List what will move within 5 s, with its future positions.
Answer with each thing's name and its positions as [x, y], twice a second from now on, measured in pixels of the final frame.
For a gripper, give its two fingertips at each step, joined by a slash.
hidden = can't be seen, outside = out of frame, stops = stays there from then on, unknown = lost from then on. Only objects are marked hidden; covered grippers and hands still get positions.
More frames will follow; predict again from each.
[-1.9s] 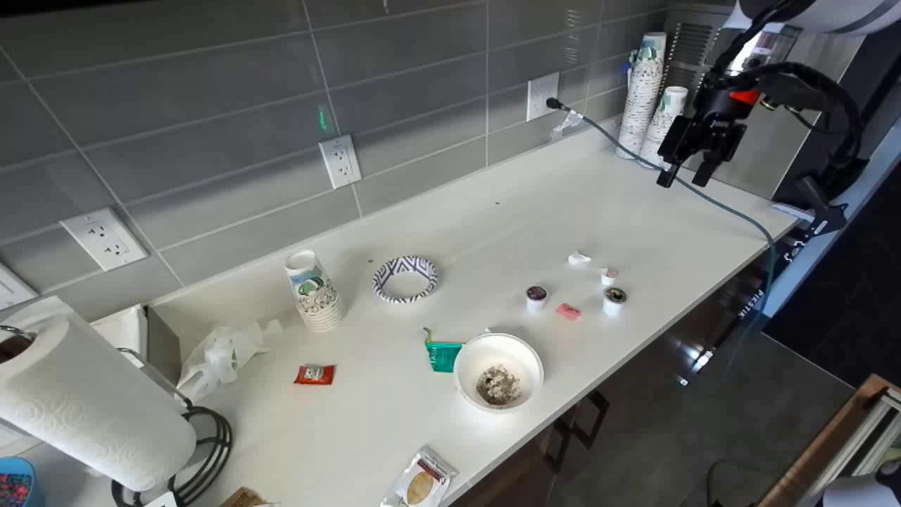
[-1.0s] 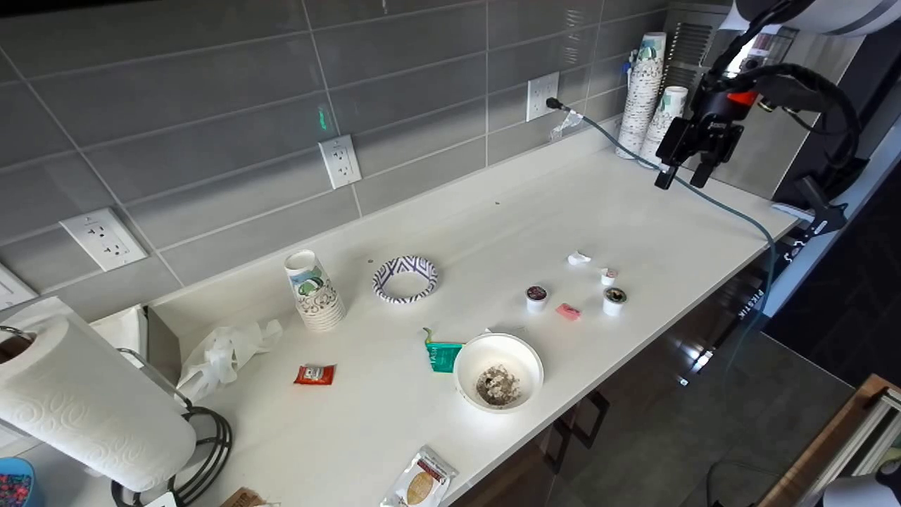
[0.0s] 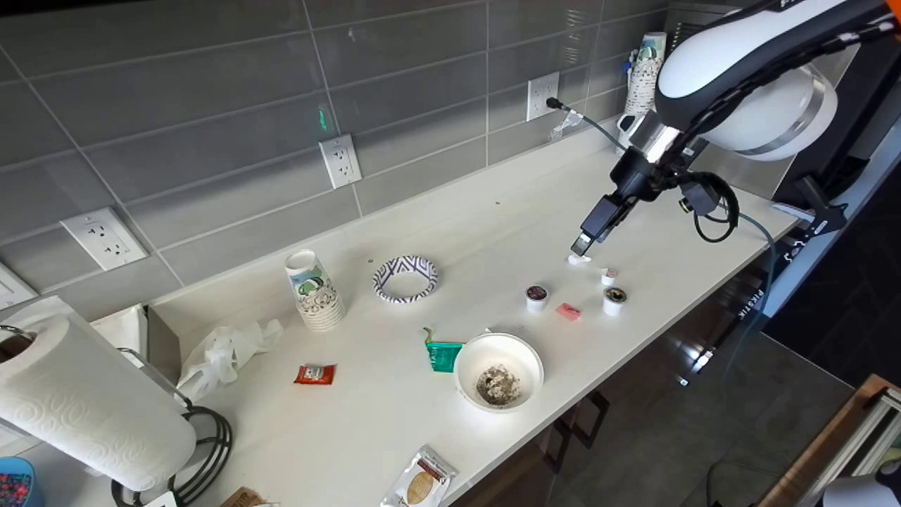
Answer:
gripper: [596, 239]/[579, 252] [593, 244]/[576, 257] [565, 240]/[554, 260] [562, 270]/[552, 290] [559, 272]/[549, 293] [552, 266]/[539, 291] [552, 271]/[538, 297] [551, 281]/[537, 307] [549, 285]/[536, 310] [543, 290]/[531, 313] [542, 292]/[532, 314]

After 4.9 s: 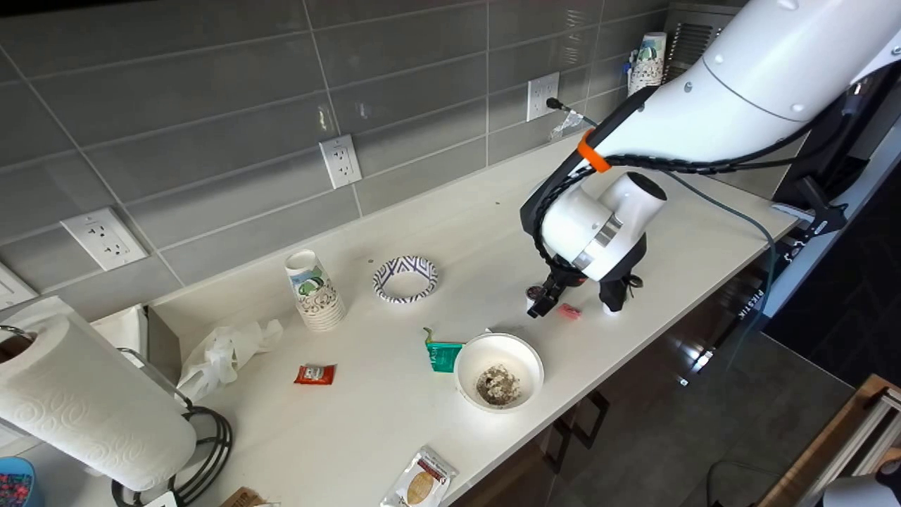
gripper: [542, 293]/[532, 314] [542, 287]/[532, 314] [552, 282]/[547, 312] [547, 258]/[542, 288] [546, 256]/[541, 287] [535, 247]/[530, 279] [530, 253]/[528, 284] [513, 266]/[515, 298] [511, 264]/[518, 295] [512, 261]/[523, 290] [512, 262]/[525, 289]

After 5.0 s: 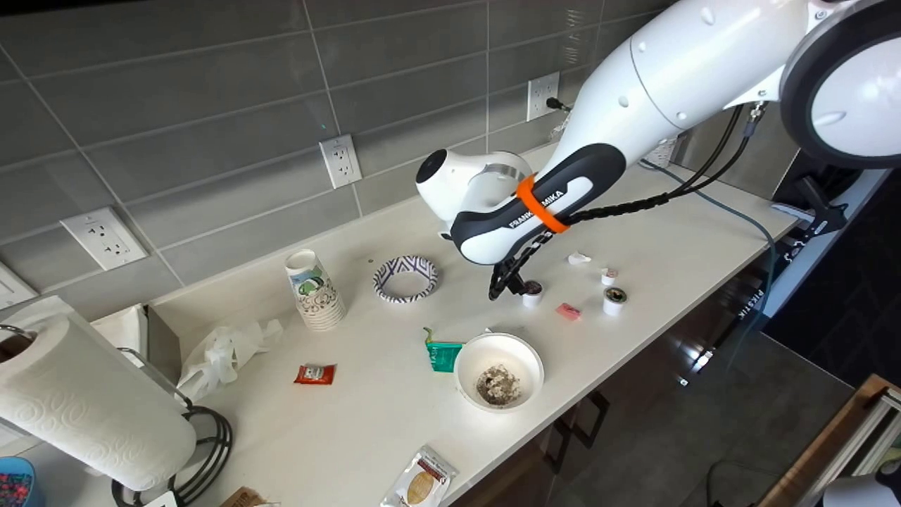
white coffee pod with dark red top: [531, 294] [531, 294] [531, 294] [531, 294] [531, 294] [533, 292] [535, 290] [535, 288] [535, 287] [536, 285] [567, 278]
gripper: [512, 262]/[525, 289] [516, 267]/[528, 295] [516, 273]/[525, 301] [512, 274]/[519, 302] [508, 273]/[514, 301] [516, 269]/[524, 298] [527, 271]/[535, 299] [524, 273]/[532, 301] [527, 279]/[532, 297] stops

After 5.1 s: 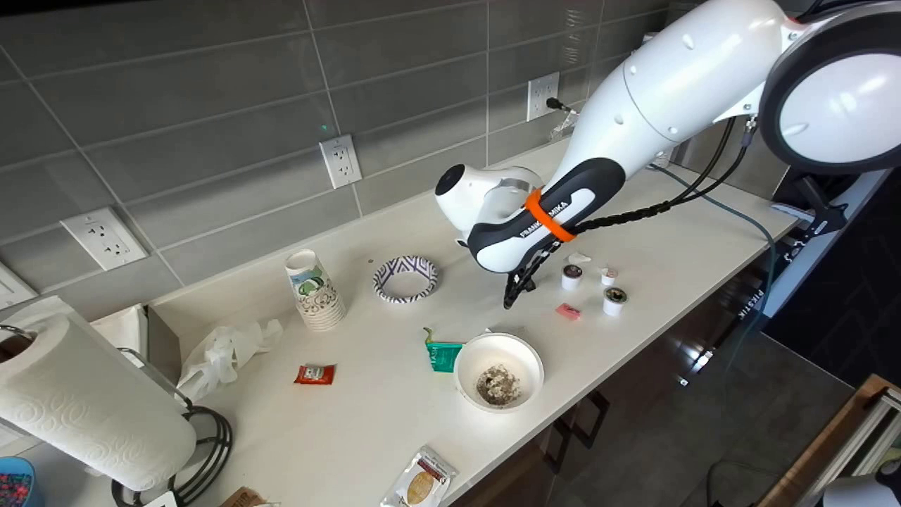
white coffee pod with dark red top: [572, 277] [572, 277] [572, 277] [572, 277] [574, 274] [577, 272] [580, 272] [578, 271] [566, 262] [557, 266] [546, 286]
gripper: [532, 285]/[532, 287] [536, 273]/[540, 285] [549, 255]/[558, 281] [558, 257]/[567, 282] [565, 262]/[572, 282] [571, 268]/[575, 277] [574, 269]/[577, 276] [570, 269]/[572, 276] [559, 255]/[561, 263] [548, 263]/[550, 271] [527, 287]/[529, 295]

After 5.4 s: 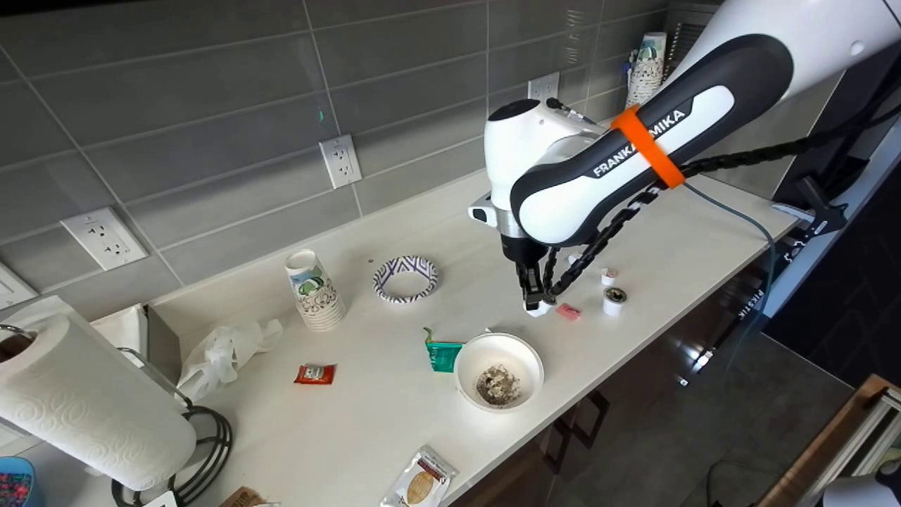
white coffee pod with dark red top: [538, 303] [536, 305] [527, 311] [501, 323] [474, 327] [469, 325] [470, 324] [466, 321] [467, 319] stops
gripper: [530, 298]/[532, 307] [530, 298]/[533, 307] [522, 306]/[524, 315] [493, 317]/[492, 326] [465, 318]/[464, 326] [462, 317]/[462, 325] [464, 315]/[465, 323] [458, 312]/[460, 320] [462, 307]/[466, 314] [462, 309]/[466, 315] [469, 310]/[475, 317]

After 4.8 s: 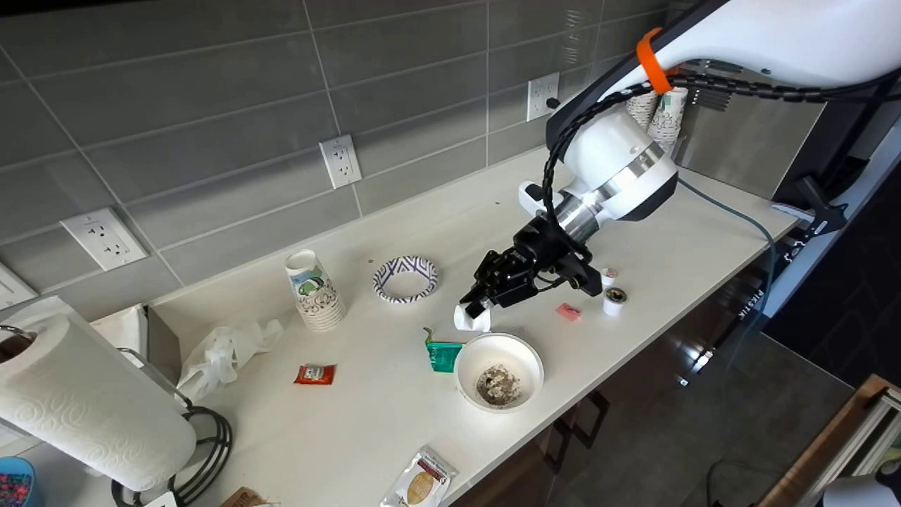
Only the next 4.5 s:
white coffee pod with dark red top: [473, 318] [475, 320] [477, 321] [474, 317] [471, 313] [471, 306] [477, 294] [480, 291] [482, 283] [487, 276]
gripper: [466, 310]/[471, 316] [471, 313]/[478, 320] [471, 313]/[478, 319] [466, 305]/[472, 310] [464, 301]/[469, 307] [464, 298]/[470, 304] [472, 285]/[481, 290] [476, 283]/[484, 288] [478, 272]/[487, 277] [481, 268]/[490, 273]

